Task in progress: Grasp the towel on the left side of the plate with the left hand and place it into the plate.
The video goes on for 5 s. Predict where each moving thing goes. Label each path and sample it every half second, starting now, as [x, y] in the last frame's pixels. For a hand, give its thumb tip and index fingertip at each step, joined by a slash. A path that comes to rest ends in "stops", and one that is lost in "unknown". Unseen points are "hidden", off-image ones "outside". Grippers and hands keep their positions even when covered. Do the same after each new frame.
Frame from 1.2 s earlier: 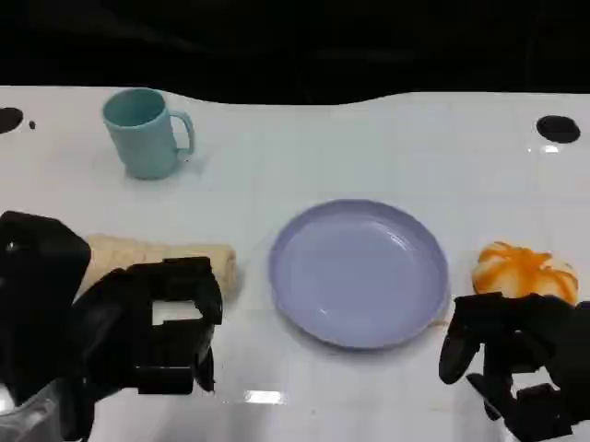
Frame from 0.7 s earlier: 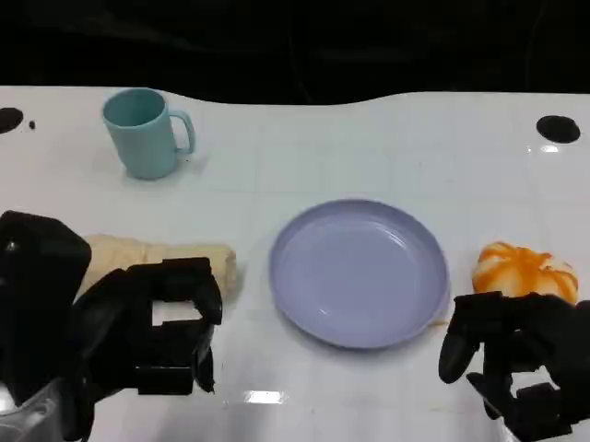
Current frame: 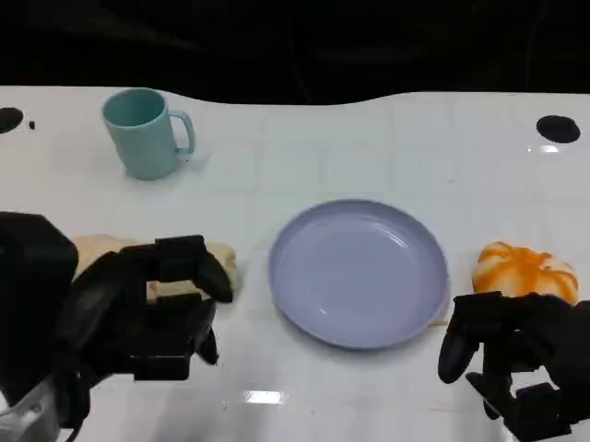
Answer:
rolled beige towel: [150, 269] [150, 269] [150, 269] [150, 269] [148, 267] [153, 260] [158, 253] [224, 231] [287, 241] [315, 266] [330, 269]
left black robot hand: [211, 303]/[228, 298] [217, 304]/[240, 234] [178, 285]/[221, 188] [159, 293]/[198, 215] [154, 295]/[192, 238] [162, 289]/[195, 234] [170, 284]/[198, 231] [237, 268]/[263, 208] [301, 281]/[329, 223] [328, 302]/[364, 252] [330, 298]/[380, 216]
right black robot hand: [467, 375]/[446, 378] [459, 369]/[436, 373] [455, 368]/[432, 373] [456, 370]/[433, 375] [458, 375]/[435, 378] stops

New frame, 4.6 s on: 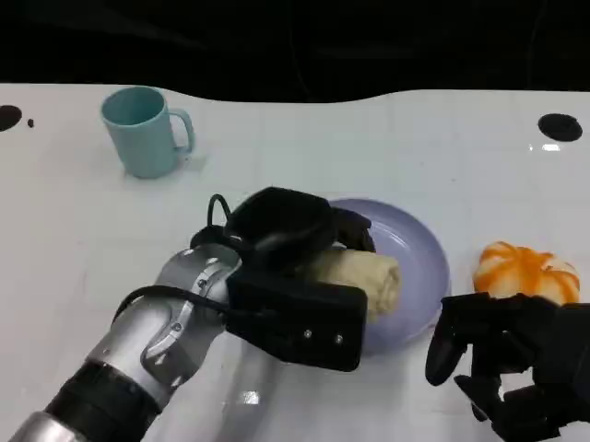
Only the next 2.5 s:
rolled beige towel: [319, 270] [333, 269] stops
left black robot hand: [333, 304]/[372, 253] [329, 296]/[383, 206] [288, 308]/[322, 261] [239, 310]/[280, 288] [217, 326]/[237, 316] [212, 331]/[218, 324]
right black robot hand: [456, 378]/[433, 381] [456, 378]/[433, 381] [458, 376]/[434, 379] [458, 374]/[434, 378] [461, 372]/[439, 375] [467, 374]/[445, 377]

